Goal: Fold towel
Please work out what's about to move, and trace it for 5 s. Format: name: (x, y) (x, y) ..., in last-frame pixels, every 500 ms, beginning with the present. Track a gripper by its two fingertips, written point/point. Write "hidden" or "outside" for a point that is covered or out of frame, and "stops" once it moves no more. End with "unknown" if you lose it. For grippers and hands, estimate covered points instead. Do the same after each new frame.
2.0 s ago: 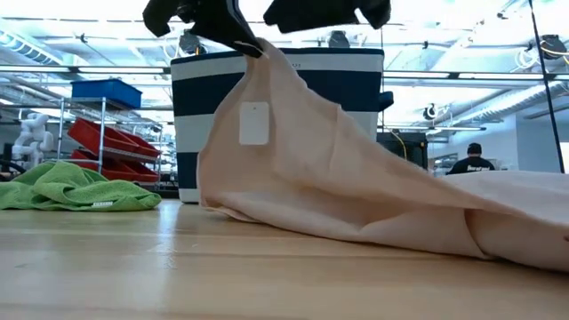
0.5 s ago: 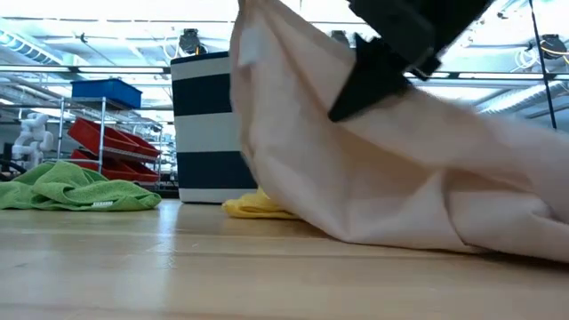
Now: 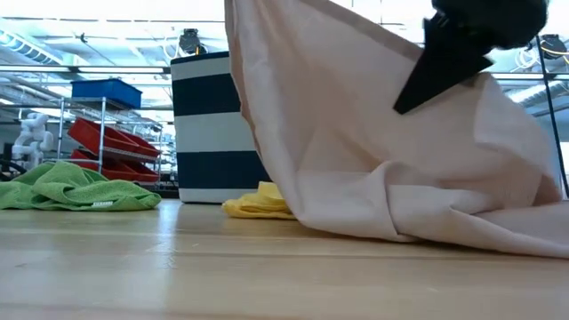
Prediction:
peach towel: (391, 142) (405, 138) (407, 138) (409, 138) (409, 141) (410, 137) (410, 108) (382, 66) (311, 18) (333, 124) (337, 158)
robot's right gripper: (399, 110)/(400, 109) (472, 116)/(470, 115) (542, 102)/(537, 102) outside outside (567, 117)/(567, 117) outside outside outside outside outside

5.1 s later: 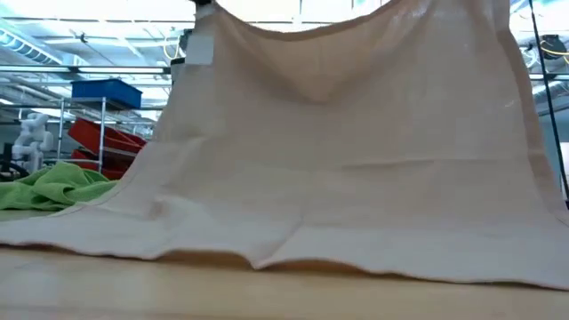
peach towel: (338, 164) (342, 178) (347, 191) (347, 194) (347, 196) (347, 196) (347, 196) (347, 196) (347, 196) (336, 203) (323, 213)
robot's left gripper: (212, 6)/(212, 6) (223, 25)/(222, 33) (224, 12)/(225, 22) outside (428, 66)/(422, 53) (410, 146)/(385, 146) (392, 176)/(377, 180) (414, 141)/(410, 131) (412, 144)/(405, 139) (371, 201)/(343, 211) (359, 126)/(342, 132)
robot's right gripper: outside outside (426, 20)/(426, 20) (422, 31)/(422, 31) (420, 30)/(420, 30) (412, 28)/(412, 28) (413, 29)/(413, 29) (412, 29)/(412, 29) (411, 28)/(411, 28) outside/(402, 2) outside

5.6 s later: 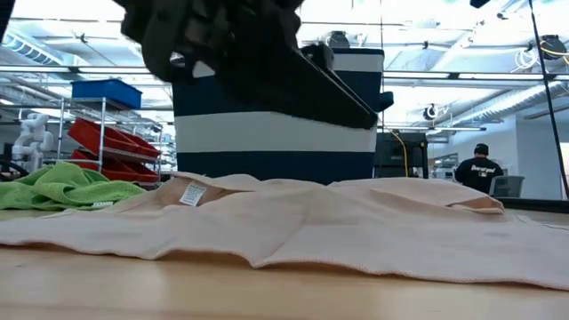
robot's left gripper: (378, 128)/(364, 127) (383, 210)/(367, 217) (386, 198)/(364, 202) (385, 191)/(348, 191) (379, 195)/(336, 196) (376, 203)/(338, 209) (372, 203)/(327, 208) (384, 139)/(341, 144) (372, 166)/(334, 178) (373, 167)/(338, 176) (381, 156)/(346, 162)
robot's right gripper: outside/(478, 5) outside/(487, 14) outside outside outside outside outside (438, 223)/(420, 231) outside outside outside

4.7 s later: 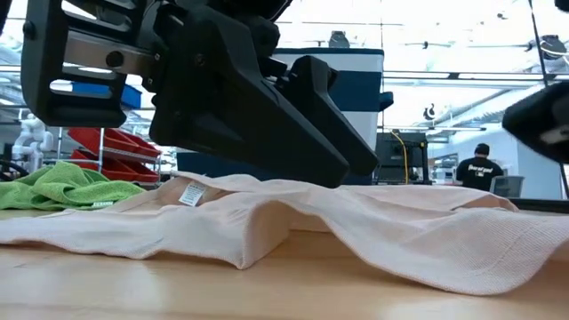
peach towel: (307, 224) (307, 224) (320, 194) (320, 178) (320, 163) (320, 160) (320, 161) (319, 160) (316, 154) (313, 152) (309, 150)
robot's left gripper: (375, 165)/(340, 174) (397, 131)/(368, 131) (421, 75)/(395, 64) (416, 36)/(407, 58) (359, 33)/(365, 64) (341, 39)/(345, 56) (306, 39)/(304, 60) (278, 72)/(273, 96) (273, 73)/(268, 95) (289, 44)/(287, 65) (299, 38)/(297, 59)
robot's right gripper: outside outside (444, 136)/(444, 136) (377, 6)/(377, 6) (359, 12)/(359, 12) (369, 24)/(369, 24) (371, 26)/(371, 26) (358, 13)/(358, 13) outside (341, 2)/(341, 2) (329, 4)/(329, 4)

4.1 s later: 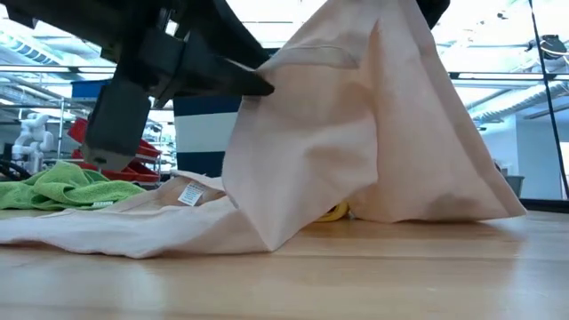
peach towel: (316, 153) (312, 152) (309, 150) (307, 148) (301, 144) (268, 139) (219, 134) (205, 138) (206, 139) (182, 149) (178, 164)
robot's left gripper: (277, 65)/(274, 86) (291, 45)/(289, 66) (303, 30)/(302, 50) (322, 11)/(323, 30) (317, 8)/(317, 8) outside outside outside outside outside outside
robot's right gripper: outside (336, 5)/(336, 5) (327, 4)/(327, 4) (320, 3)/(320, 3) (326, 11)/(326, 12) (438, 103)/(426, 111) (418, 175)/(412, 176) (424, 201)/(414, 199) (443, 209)/(442, 208) (464, 157)/(464, 157) (509, 163)/(506, 162)

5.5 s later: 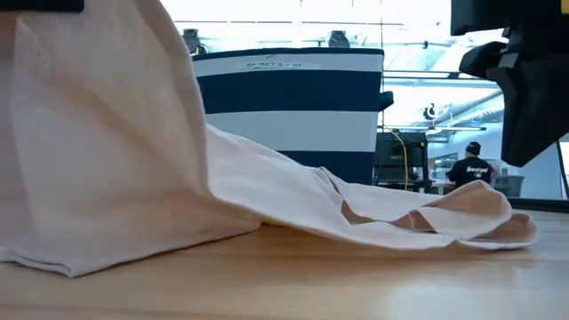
peach towel: (173, 169) (182, 169) (193, 176) (195, 179) (194, 180) (194, 186) stops
robot's left gripper: outside (141, 31)/(141, 31) (142, 79)/(142, 80) (142, 80)/(142, 80) (135, 84)/(134, 84) (132, 97)/(132, 97) (127, 104)/(127, 104) (132, 108)/(132, 108) (130, 109)/(129, 109) (131, 106)/(131, 106) (131, 103)/(131, 103)
robot's right gripper: (516, 164)/(514, 163) (482, 138)/(479, 139) (449, 90)/(447, 93) (448, 89)/(446, 91) (448, 89)/(446, 91) (410, 58)/(409, 61) outside outside/(514, 201) (535, 253)/(500, 238) (505, 217)/(476, 205) (513, 226)/(485, 213)

